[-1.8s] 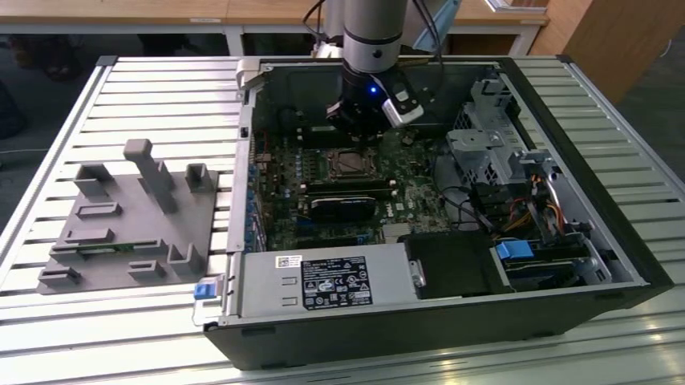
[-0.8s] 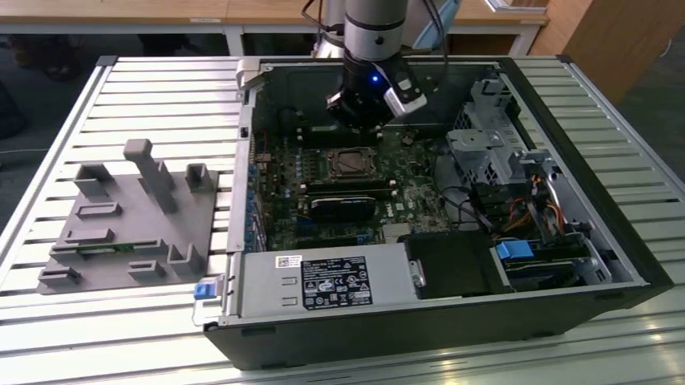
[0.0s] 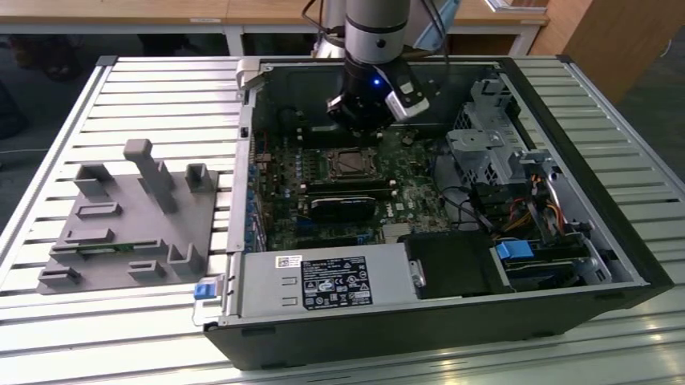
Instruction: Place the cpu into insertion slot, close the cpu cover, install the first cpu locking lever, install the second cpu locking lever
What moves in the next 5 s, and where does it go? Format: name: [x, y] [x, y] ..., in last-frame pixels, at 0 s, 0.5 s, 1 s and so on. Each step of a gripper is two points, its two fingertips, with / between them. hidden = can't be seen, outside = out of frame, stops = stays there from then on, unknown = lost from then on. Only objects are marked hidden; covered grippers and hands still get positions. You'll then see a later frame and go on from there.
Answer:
gripper: [364, 152]/[363, 152] [365, 157]/[364, 157] [365, 160]/[364, 160] [365, 164]/[365, 164] [366, 167]/[366, 167] [367, 170]/[366, 170] [367, 173]/[367, 173] [363, 174]/[363, 174] [359, 174]/[359, 175] [353, 175]/[353, 175] [349, 177]/[348, 177]

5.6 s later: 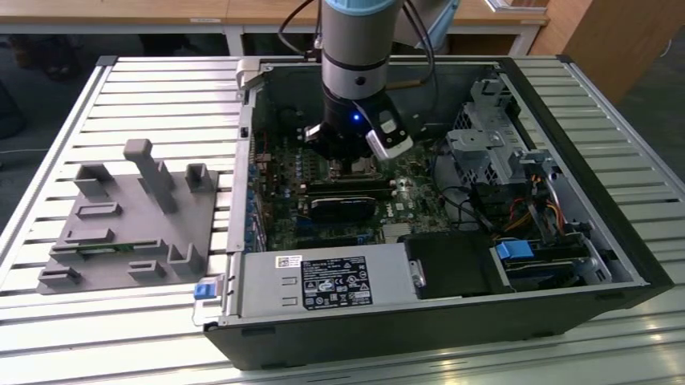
gripper: [347, 179]/[346, 179] [346, 180]/[346, 180] [346, 180]/[345, 180] [344, 181]/[343, 181] [341, 181]/[341, 182] [340, 183]/[340, 183] [340, 185]/[339, 185] [337, 186]/[337, 186] stops

